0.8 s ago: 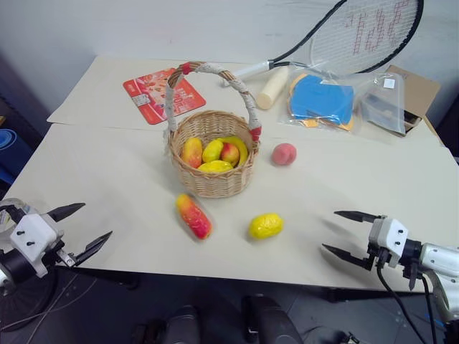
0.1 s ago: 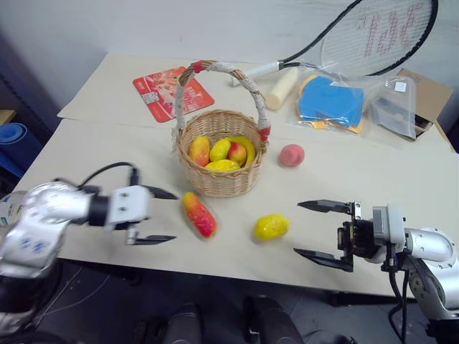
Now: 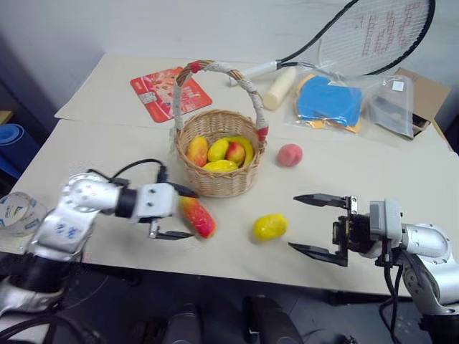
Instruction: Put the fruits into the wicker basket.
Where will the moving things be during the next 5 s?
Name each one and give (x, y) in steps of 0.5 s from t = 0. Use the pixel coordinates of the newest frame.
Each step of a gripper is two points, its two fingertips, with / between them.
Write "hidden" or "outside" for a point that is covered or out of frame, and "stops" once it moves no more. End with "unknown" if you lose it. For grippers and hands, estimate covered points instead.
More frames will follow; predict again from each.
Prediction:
red and yellow mango: (197, 215) (194, 216) (189, 109) (203, 134) (208, 150) (202, 151) (195, 150) (194, 150) (193, 150) (189, 150) (187, 150)
yellow lemon: (270, 226) (266, 225) (269, 226) (269, 226) (267, 226) (261, 219) (235, 184) (221, 177) (208, 169) (195, 166) (193, 166)
pink peach: (290, 155) (285, 154) (288, 154) (288, 154) (285, 154) (278, 153) (273, 151) (272, 151) (272, 151) (268, 150) (266, 149)
wicker basket: (219, 138) (215, 138) (218, 138) (218, 138) (214, 139) (207, 139) (200, 138) (199, 139) (199, 139) (194, 140) (191, 140)
left gripper: (199, 196)/(194, 235) (209, 214)/(202, 234) (189, 92)/(210, 113) (170, 143)/(181, 177) (156, 185)/(162, 227) (152, 202)/(161, 242) (144, 183)/(164, 219) (142, 165)/(164, 201) (141, 146)/(164, 183) (149, 139)/(170, 178) (154, 149)/(174, 184)
right gripper: (293, 198)/(288, 243) (291, 199)/(283, 241) (294, 181)/(280, 218) (321, 199)/(312, 237) (306, 206)/(304, 243) (251, 199)/(254, 231) (232, 172)/(227, 203) (279, 180)/(267, 206) (327, 189)/(307, 210) (345, 180)/(322, 198) (284, 148)/(268, 166)

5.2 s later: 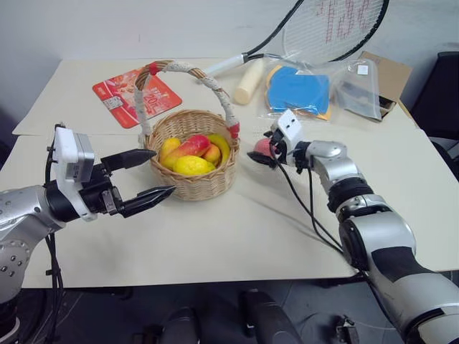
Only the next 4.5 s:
red and yellow mango: (186, 150) (186, 150) (186, 150) (185, 151) (186, 152) (202, 144) (236, 130) (297, 118) (355, 130) (360, 130)
yellow lemon: (192, 166) (192, 166) (191, 166) (191, 166) (197, 166) (211, 159) (241, 146) (293, 134) (339, 138) (340, 130)
pink peach: (265, 149) (242, 146) (213, 142) (203, 141) (216, 150) (233, 148) (267, 140) (322, 136) (366, 151) (362, 149)
wicker basket: (190, 140) (190, 139) (189, 139) (188, 139) (190, 140) (208, 132) (247, 118) (310, 105) (363, 123) (364, 125)
left gripper: (156, 153)/(176, 187) (142, 161)/(163, 193) (121, 171)/(146, 200) (110, 175)/(138, 203) (107, 176)/(136, 204) (114, 173)/(142, 201) (135, 165)/(159, 195) (164, 164)/(181, 197) (184, 174)/(194, 210) (167, 190)/(179, 221)
right gripper: (260, 135)/(247, 153) (236, 130)/(225, 148) (206, 124)/(197, 146) (204, 127)/(197, 153) (234, 147)/(232, 180) (266, 125)/(261, 149) (292, 113)/(287, 125) (347, 109)/(341, 114) (398, 135)/(385, 142) (423, 138)/(388, 163)

